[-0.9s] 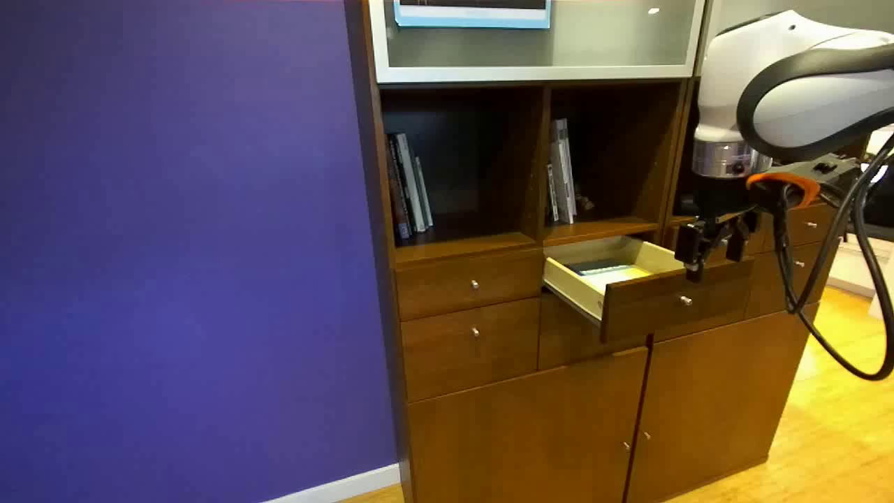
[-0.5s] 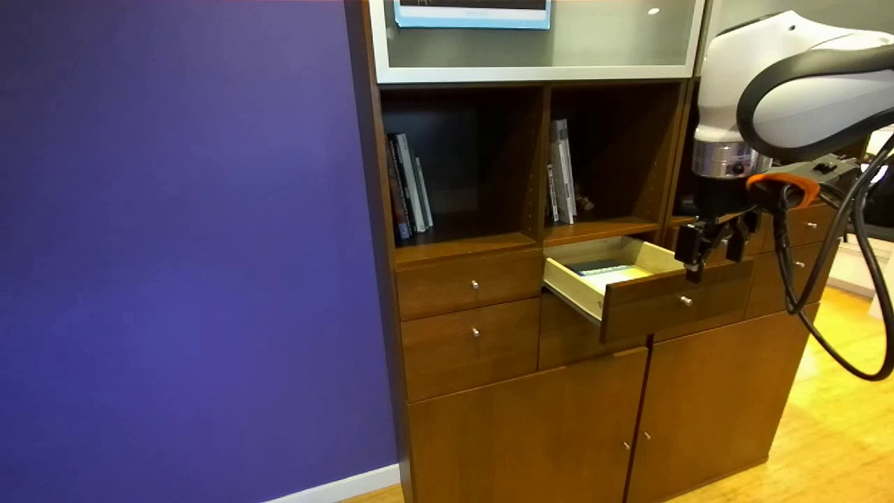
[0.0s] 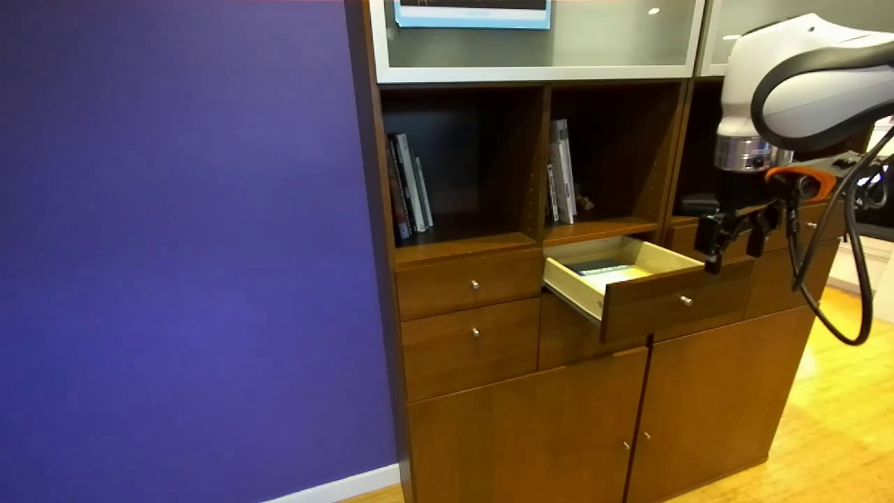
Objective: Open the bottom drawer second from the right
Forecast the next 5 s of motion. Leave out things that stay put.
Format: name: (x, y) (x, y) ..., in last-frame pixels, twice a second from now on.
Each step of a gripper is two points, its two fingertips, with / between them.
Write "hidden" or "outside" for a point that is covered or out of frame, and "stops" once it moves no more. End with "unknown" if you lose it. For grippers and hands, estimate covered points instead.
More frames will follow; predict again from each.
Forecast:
gripper: (753, 255)/(713, 271) (790, 248)/(753, 259) (793, 257)/(761, 268) (786, 268)/(755, 278) (781, 267)/(750, 276) (772, 273)/(746, 280) (746, 280)/(724, 286) (728, 281)/(710, 286) (719, 285)/(712, 287) (717, 287)/(714, 287) (726, 290)/(723, 291)

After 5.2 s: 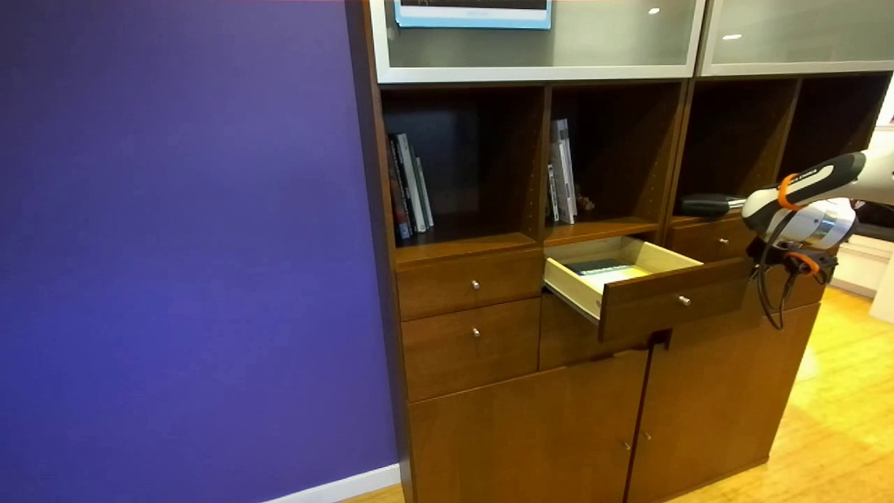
deep wooden drawer with metal knob: (711, 305) (732, 312) (741, 315) (746, 317) (746, 317) (746, 317) (746, 317) (746, 317) (751, 319) (766, 324) (767, 325)
gripper: (735, 293)/(732, 294) (766, 305)/(762, 306) (792, 316)/(786, 318) (877, 334)/(858, 343) (869, 292)/(845, 300) (805, 265)/(777, 266) (772, 268)/(743, 270) (770, 278)/(742, 283) (788, 283)/(764, 293) (810, 292)/(787, 302) (810, 291)/(787, 300)

